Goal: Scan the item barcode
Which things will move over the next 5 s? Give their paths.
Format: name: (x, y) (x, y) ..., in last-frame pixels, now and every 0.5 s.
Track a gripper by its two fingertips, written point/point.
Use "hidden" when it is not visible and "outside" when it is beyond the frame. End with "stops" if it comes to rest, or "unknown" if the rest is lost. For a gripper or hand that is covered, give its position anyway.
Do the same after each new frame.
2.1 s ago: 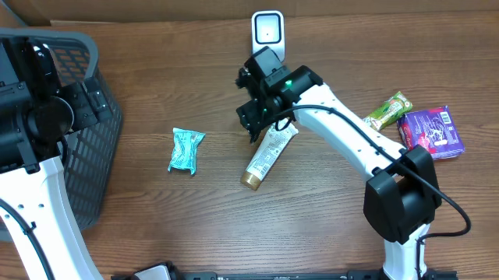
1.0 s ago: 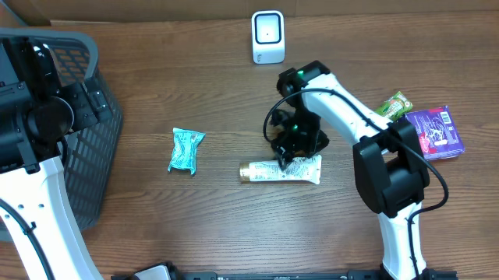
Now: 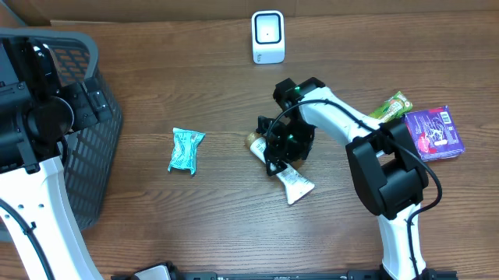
white tube with gold cap: (280, 169) (272, 172) (272, 172) (272, 172) (270, 173) (262, 175) (275, 156) (279, 152) (276, 154) (275, 161) (278, 153)
robot's right gripper: (270, 177)/(285, 166) (255, 180)/(278, 168) (273, 153)/(298, 143) (273, 179)/(294, 169) (264, 188)/(279, 181) (270, 187)/(271, 187) (280, 165)/(301, 161) (264, 157)/(291, 152) (271, 151)/(284, 151) (273, 161)/(279, 161) (280, 160)/(283, 161)

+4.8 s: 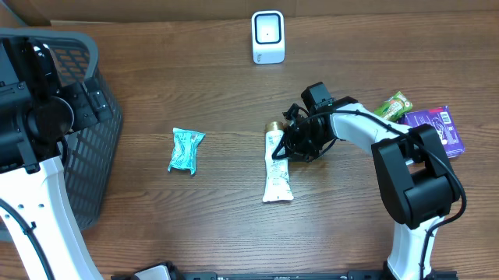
white tube with gold cap: (277, 163) (280, 137) (281, 108) (297, 61) (303, 21) (297, 17) (297, 19) (304, 33) (325, 67) (356, 97) (382, 120)
green snack pouch: (387, 112) (387, 112) (387, 112) (387, 112) (387, 112) (387, 112) (387, 112) (387, 112) (387, 112) (396, 117) (406, 122)
purple package: (431, 134) (431, 134) (431, 134) (431, 134) (431, 134) (431, 134) (431, 134) (431, 134) (431, 134) (437, 137) (444, 142)
robot's right gripper: (277, 161)/(280, 161) (283, 145)/(286, 145) (276, 92)/(278, 91) (293, 58)/(296, 57) outside (293, 15)/(294, 14) (292, 19)/(293, 17) (300, 32)/(301, 30) (324, 56)/(327, 56) (362, 105)/(364, 107) (381, 108)/(407, 124)

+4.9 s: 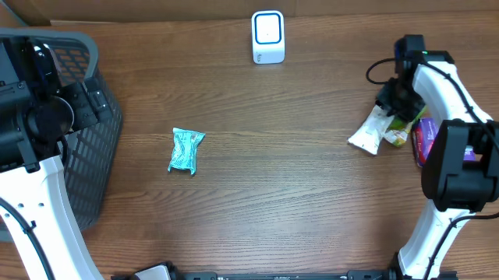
teal packet: (186, 151) (186, 151) (186, 151) (185, 151) (184, 150) (212, 148) (254, 143) (264, 141) (264, 142) (266, 136) (273, 122)
robot's right gripper: (385, 109)/(402, 120) (341, 77)/(373, 95) (232, 115)/(259, 123) (193, 153)/(216, 154) (184, 164)/(195, 163) (208, 162)/(208, 162) (271, 151)/(275, 148) (271, 123)/(293, 115) (266, 142)/(295, 145) (259, 138)/(280, 147) (268, 144)/(268, 144)

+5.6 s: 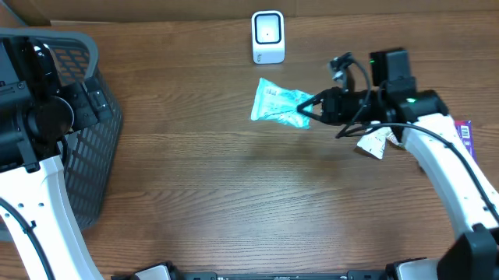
teal packet: (281, 104) (301, 58) (313, 26) hidden (288, 13) (276, 23) (273, 20) (272, 18) (306, 55) (348, 100) (383, 140)
robot's right gripper: (298, 111)/(298, 111) (316, 101)/(316, 101) (325, 10)/(325, 10) outside (295, 14)/(295, 14) (282, 23)/(282, 23) (279, 20)/(279, 20) (279, 19)/(279, 19) (311, 50)/(311, 50) (390, 109)/(390, 110) (384, 107)/(416, 132)

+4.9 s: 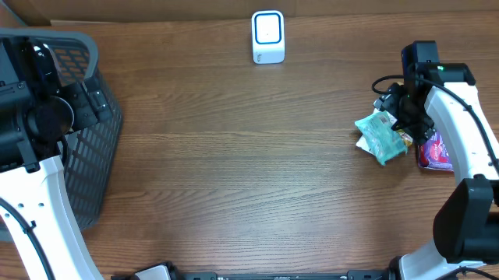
teal packet: (381, 137) (388, 154) (394, 172) (398, 181) stops
robot's left gripper: (45, 120)/(96, 99) (45, 120)/(96, 99) (45, 120)/(96, 99) (45, 120)/(96, 99) (45, 120)/(96, 99) (45, 120)/(96, 99) (45, 120)/(96, 99) (45, 120)/(96, 99) (44, 120)/(96, 99) (87, 92)/(140, 87) (123, 143)/(170, 144)
robot's right gripper: (385, 111)/(415, 135) (376, 84)/(414, 106) (394, 102)/(437, 118) (391, 115)/(441, 113) (369, 149)/(411, 142) (368, 158)/(409, 155) stops

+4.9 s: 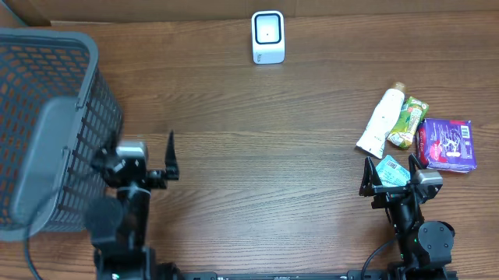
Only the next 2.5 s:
robot's left gripper: (118, 135)/(167, 136) (137, 159)/(182, 162) (141, 163)/(185, 167) stops

